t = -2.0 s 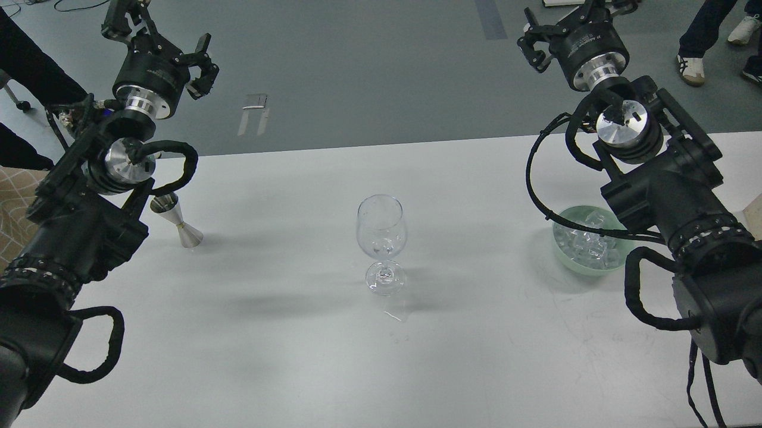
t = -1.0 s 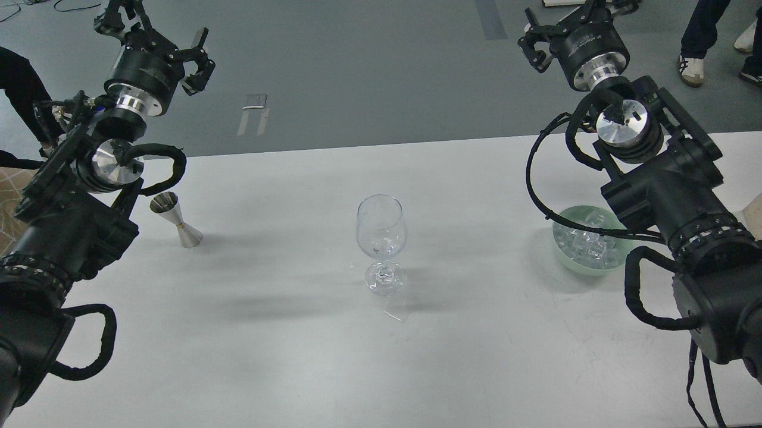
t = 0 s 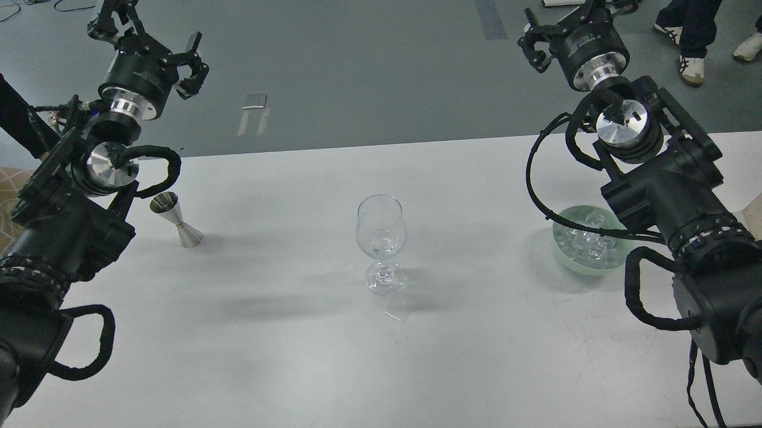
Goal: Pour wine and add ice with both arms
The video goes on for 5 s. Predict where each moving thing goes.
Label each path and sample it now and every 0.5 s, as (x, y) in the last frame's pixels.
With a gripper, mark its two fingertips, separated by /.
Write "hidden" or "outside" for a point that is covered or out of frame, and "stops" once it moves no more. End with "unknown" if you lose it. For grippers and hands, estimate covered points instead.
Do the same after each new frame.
robot's left gripper: outside/(194, 31) outside/(195, 23) outside/(200, 28) (114, 17)/(175, 52) (91, 63)/(153, 96) (111, 81)/(167, 118) (117, 101)/(171, 136) (135, 120)/(188, 151) (120, 163)/(173, 184) (131, 190)/(179, 206) (152, 214)/(191, 225)
robot's right gripper: outside/(530, 11) outside/(529, 11) outside/(531, 15) outside/(533, 20) outside/(533, 24) outside/(532, 30) outside/(532, 33) outside/(532, 33) outside/(532, 35) (584, 0)/(532, 40) (584, 1)/(533, 41)

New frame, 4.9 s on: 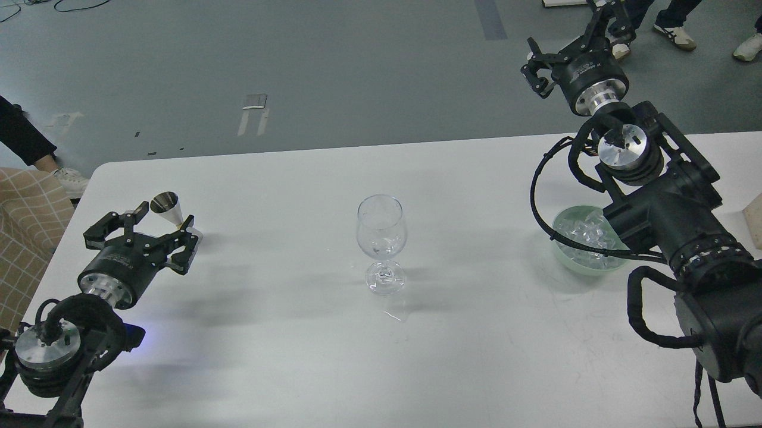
robot's left gripper: (148, 207)/(188, 219) (143, 232)/(182, 242) (156, 230)/(193, 238) (152, 230)/(188, 237) (156, 219)/(192, 226) (155, 221)/(191, 226) (160, 216)/(195, 222) (159, 212)/(194, 217) (162, 209)/(196, 214) (164, 205)/(193, 209) (171, 202)/(196, 206)
robot's right gripper: (584, 1)/(533, 41) (584, 4)/(532, 43) (584, 7)/(533, 46) (584, 10)/(533, 49) (585, 12)/(534, 51) stops

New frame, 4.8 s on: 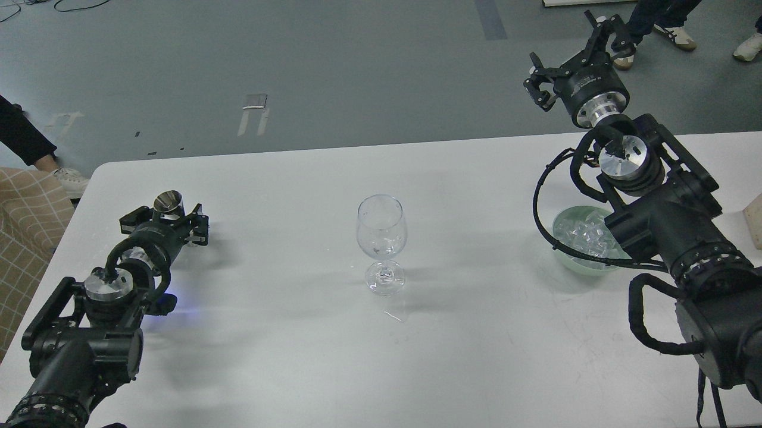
steel jigger: (179, 218) (179, 218) (179, 217) (181, 214) (183, 212) (186, 204) (186, 186) (189, 164) (204, 161) (221, 155) (240, 148)
robot's left gripper: (171, 202)/(196, 206) (172, 206)/(194, 209) (176, 205)/(193, 208) (179, 204)/(196, 207) (182, 197)/(196, 199) (187, 197)/(199, 199) (184, 179)/(195, 181) (193, 157)/(199, 158) (221, 156)/(224, 157) (227, 149)/(227, 149) (259, 143)/(259, 143)

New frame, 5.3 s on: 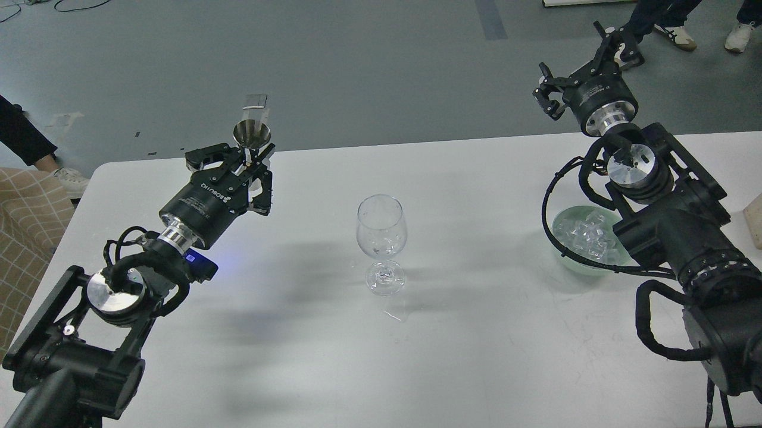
steel jigger: (250, 149) (255, 150) (271, 155) (289, 160) (305, 169) (315, 174) (323, 176) (331, 177) (336, 177) stops
robot's left gripper: (264, 142)/(264, 142) (266, 147)/(266, 147) (285, 150)/(285, 150) (304, 151)/(304, 151) (318, 159)/(318, 159) (328, 166)/(328, 166) (332, 160)/(332, 160) (341, 161)/(341, 161) (349, 165)/(349, 165) stops

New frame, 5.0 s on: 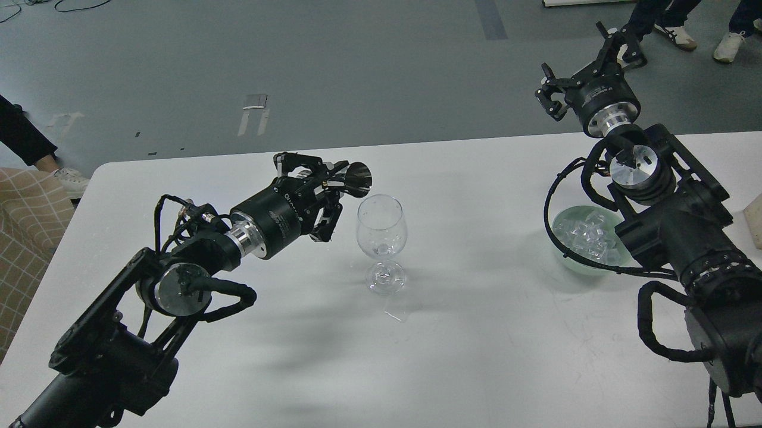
robot's left gripper: (347, 168)/(347, 168) (355, 174)/(355, 174) (350, 175)/(350, 175) (352, 171)/(352, 171) (347, 165)/(347, 165) (340, 168)/(340, 168) (343, 165)/(343, 165) (347, 162)/(347, 162) (347, 157)/(347, 157) (349, 156)/(349, 156) (348, 144)/(348, 144)

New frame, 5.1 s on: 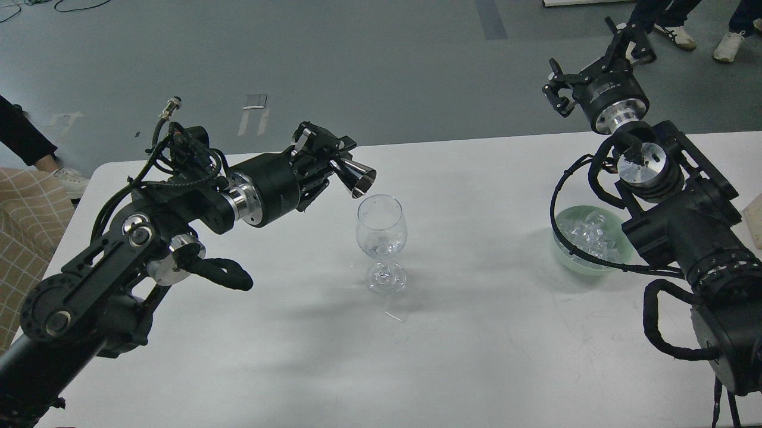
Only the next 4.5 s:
steel jigger: (348, 170) (349, 169) (352, 168) (345, 158) (311, 130) (245, 112) (189, 133) (170, 170) (173, 199) (177, 211)
robot's left gripper: (349, 146)/(349, 146) (351, 144)/(351, 144) (357, 142)/(357, 142) (349, 140)/(349, 140) (319, 108)/(319, 108) (256, 95)/(256, 95) (190, 127)/(190, 127) (173, 163)/(173, 163) (184, 205)/(184, 205) (182, 208)/(184, 208)
robot's right gripper: (606, 24)/(554, 61) (606, 25)/(555, 62) (608, 23)/(556, 61) (608, 23)/(557, 61) (614, 24)/(562, 62) (613, 27)/(562, 64) (614, 30)/(563, 67) (613, 34)/(563, 71) (602, 37)/(555, 76) (601, 38)/(554, 77)

